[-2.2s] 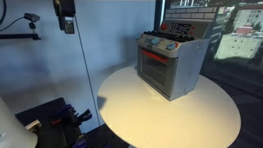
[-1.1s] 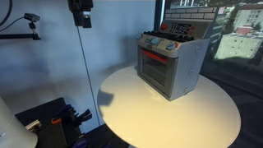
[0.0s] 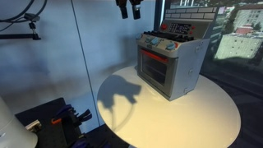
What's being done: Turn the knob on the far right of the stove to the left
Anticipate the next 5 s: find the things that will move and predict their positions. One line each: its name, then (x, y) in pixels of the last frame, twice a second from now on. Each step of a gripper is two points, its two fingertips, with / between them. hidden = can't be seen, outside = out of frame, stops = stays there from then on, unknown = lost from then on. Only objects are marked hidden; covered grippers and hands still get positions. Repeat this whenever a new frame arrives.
gripper: (137, 19)/(126, 19) (153, 23)/(145, 20) (158, 26)/(151, 22) (158, 28)/(151, 23) (159, 38)/(154, 31) (164, 42)/(160, 33) (168, 45)/(165, 35) (170, 45)/(167, 35) stops

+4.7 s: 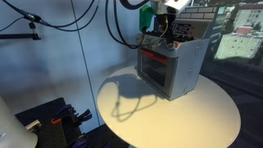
gripper: (170, 46)/(168, 34) (170, 46)/(168, 34) (170, 47)/(168, 37) (170, 47)/(170, 43) stops

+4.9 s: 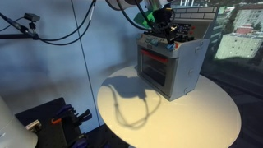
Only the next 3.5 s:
gripper: (172, 44)/(171, 43) (172, 44)/(171, 43) (172, 44)/(170, 43) (172, 43)/(170, 43) (172, 43)/(169, 43) (183, 37)/(169, 40) (170, 33)/(155, 36) (145, 31)/(132, 31)

